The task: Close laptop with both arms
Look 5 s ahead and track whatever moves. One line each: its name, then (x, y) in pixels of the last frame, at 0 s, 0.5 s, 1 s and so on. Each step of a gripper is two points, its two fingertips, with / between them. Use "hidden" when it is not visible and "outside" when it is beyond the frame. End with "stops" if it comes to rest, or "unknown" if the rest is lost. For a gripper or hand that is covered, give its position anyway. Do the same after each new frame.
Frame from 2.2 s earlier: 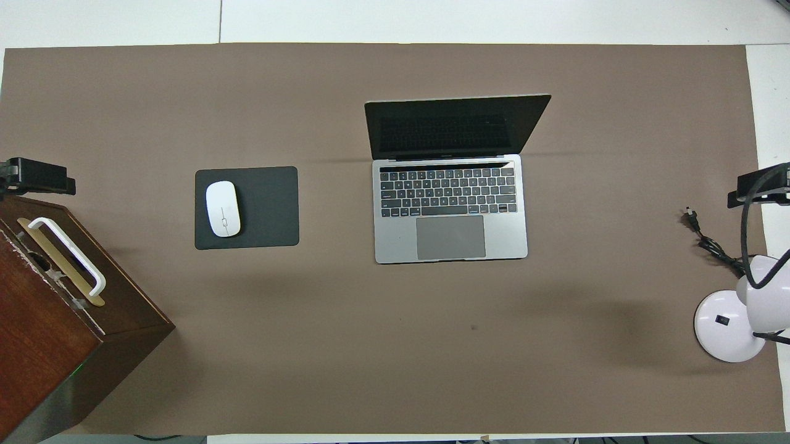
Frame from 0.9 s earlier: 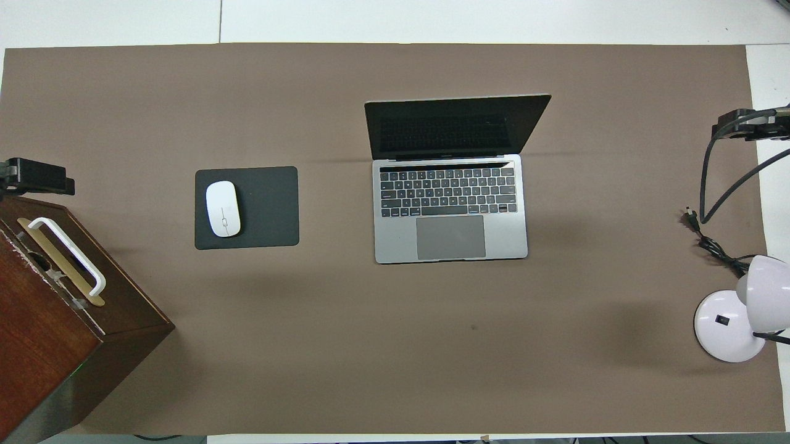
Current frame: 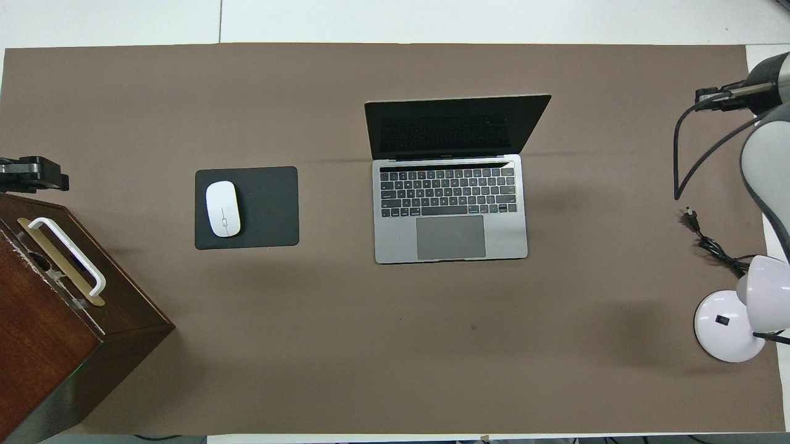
robot's left gripper: (62, 183)/(35, 186) (45, 172)/(44, 172) (127, 163)/(126, 163) (225, 194)/(225, 194) (296, 218)/(296, 218) (353, 228)/(353, 228) (368, 229)/(368, 229) (370, 225)/(370, 225) (379, 225)/(379, 225) (384, 230)/(384, 230) (387, 235)/(386, 235)
robot's right gripper: (700, 102)/(700, 102) (647, 72)/(646, 72) (629, 62)/(628, 62) (640, 71)/(639, 71) (630, 60)/(630, 60) (549, 64)/(549, 63) (496, 77)/(496, 77) (499, 70)/(499, 70) (505, 52)/(505, 52) (484, 56)/(483, 56) (478, 65)/(478, 65)

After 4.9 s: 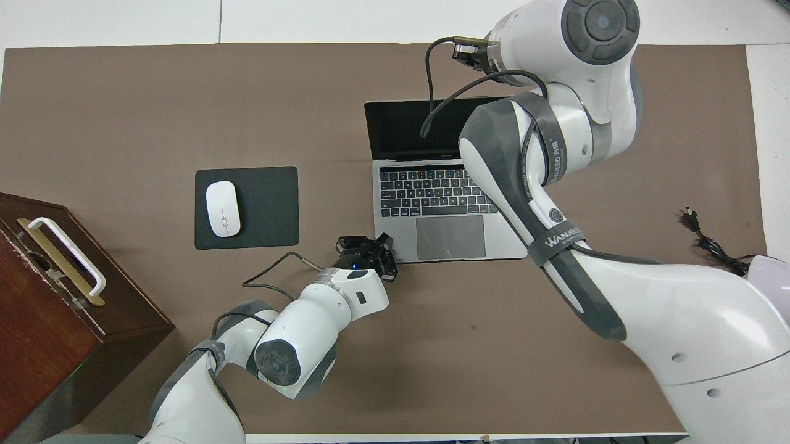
grey laptop: (454, 179) (454, 180) (454, 197) (454, 208) stops
robot's right gripper: (479, 62)/(479, 62) (471, 90)/(471, 90) (451, 128)/(451, 128) (434, 171)/(434, 171) (429, 190)/(429, 189) (419, 201)/(419, 201) (412, 214)/(412, 213) (408, 218)/(408, 218) stops

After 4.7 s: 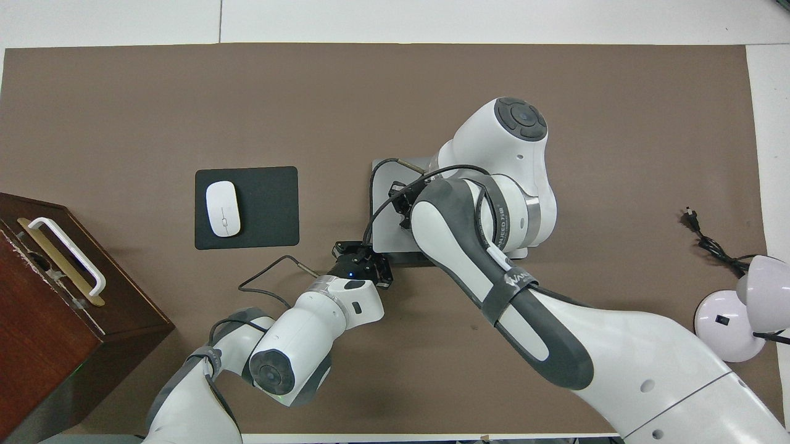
robot's left gripper: (383, 240)/(383, 240) (383, 240)/(383, 240) (383, 240)/(382, 240) (382, 240)/(382, 239) (363, 245)/(363, 244) (316, 268)/(316, 268) (244, 280)/(240, 279) (182, 267)/(132, 256) (127, 255)/(64, 251) (72, 216)/(2, 217) (74, 191)/(6, 192)
robot's right gripper: (405, 221)/(405, 221) (408, 218)/(408, 217) (434, 196)/(434, 196) (426, 205)/(425, 205) (424, 206)/(424, 206) (479, 163)/(479, 163) (557, 138)/(557, 137) (624, 142)/(606, 144) (704, 169)/(644, 171) (753, 212)/(687, 205) (751, 235)/(685, 227)

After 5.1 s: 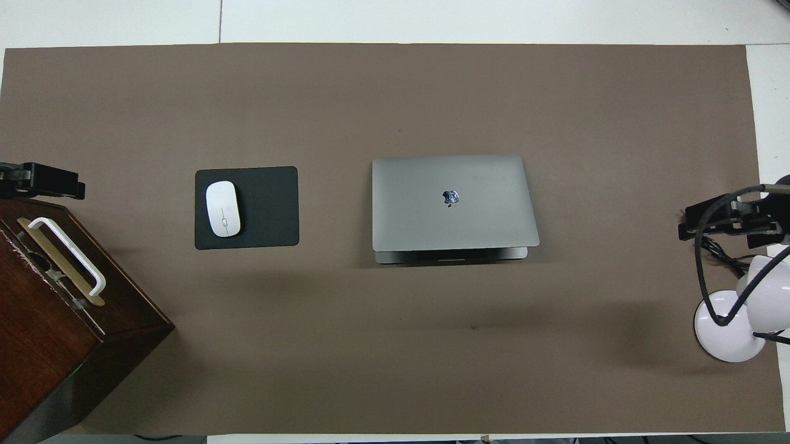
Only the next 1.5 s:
robot's left gripper: (84, 191)/(18, 192) (89, 176)/(23, 177) (88, 170)/(22, 171) (95, 170)/(31, 173)
robot's right gripper: (747, 243)/(682, 235) (756, 253)/(692, 243) (776, 258)/(711, 245) outside/(727, 250)

